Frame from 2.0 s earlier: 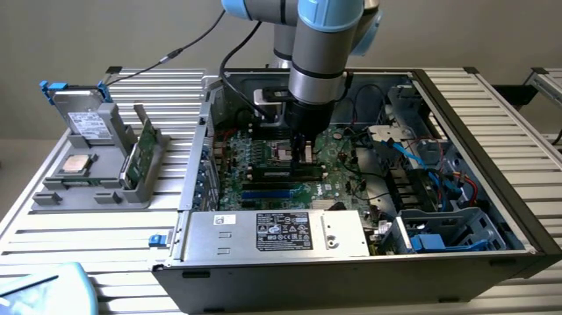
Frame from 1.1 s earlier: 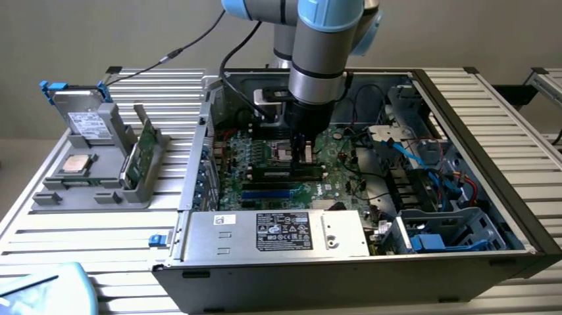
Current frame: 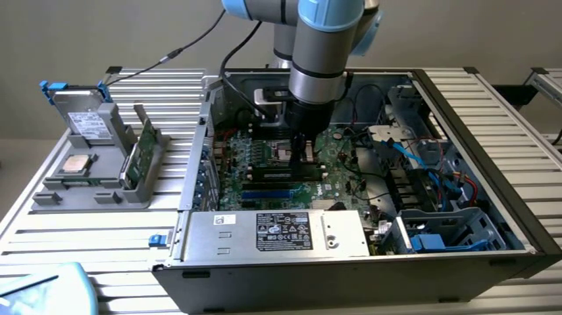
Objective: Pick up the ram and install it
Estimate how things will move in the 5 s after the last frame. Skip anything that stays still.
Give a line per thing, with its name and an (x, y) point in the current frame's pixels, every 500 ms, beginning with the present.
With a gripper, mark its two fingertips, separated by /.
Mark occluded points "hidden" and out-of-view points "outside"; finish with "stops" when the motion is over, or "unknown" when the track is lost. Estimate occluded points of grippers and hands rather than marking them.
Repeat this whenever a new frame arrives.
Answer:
gripper: (294, 168)/(296, 177) (294, 164)/(297, 179) (294, 157)/(297, 173) (294, 152)/(297, 168) (294, 152)/(297, 168) (294, 157)/(296, 164) stops

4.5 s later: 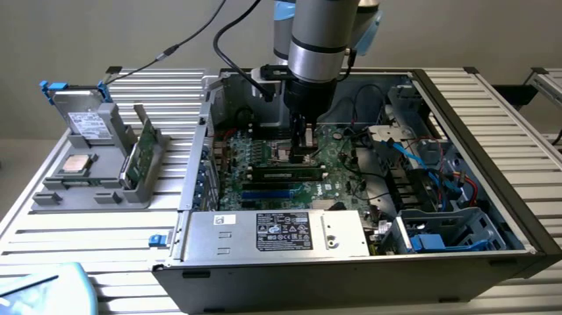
gripper: (295, 160)/(295, 160) (296, 160)/(296, 161) (304, 161)/(304, 161) (305, 164)/(305, 164) (305, 166)/(305, 167) stops

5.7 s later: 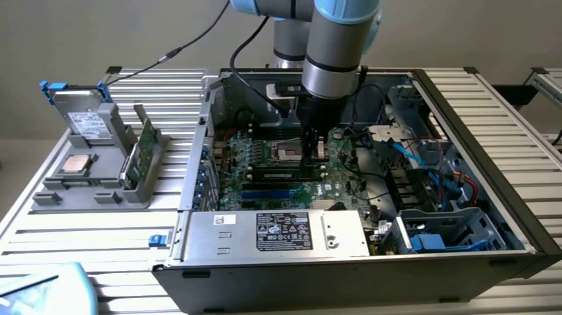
gripper: (305, 170)/(305, 170) (305, 169)/(305, 169) (299, 168)/(299, 169) (293, 168)/(293, 169) (289, 168)/(289, 169) (285, 168)/(285, 169) (281, 168)/(281, 169) (280, 169)/(280, 169) (280, 170)/(280, 170) (280, 171)/(280, 171) (280, 166)/(280, 166)

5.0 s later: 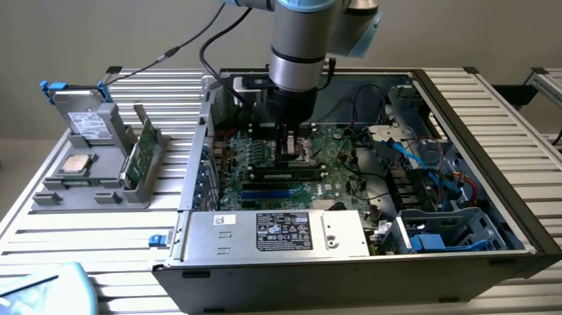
gripper: (280, 166)/(280, 166) (285, 163)/(285, 164) (291, 162)/(291, 162) stops

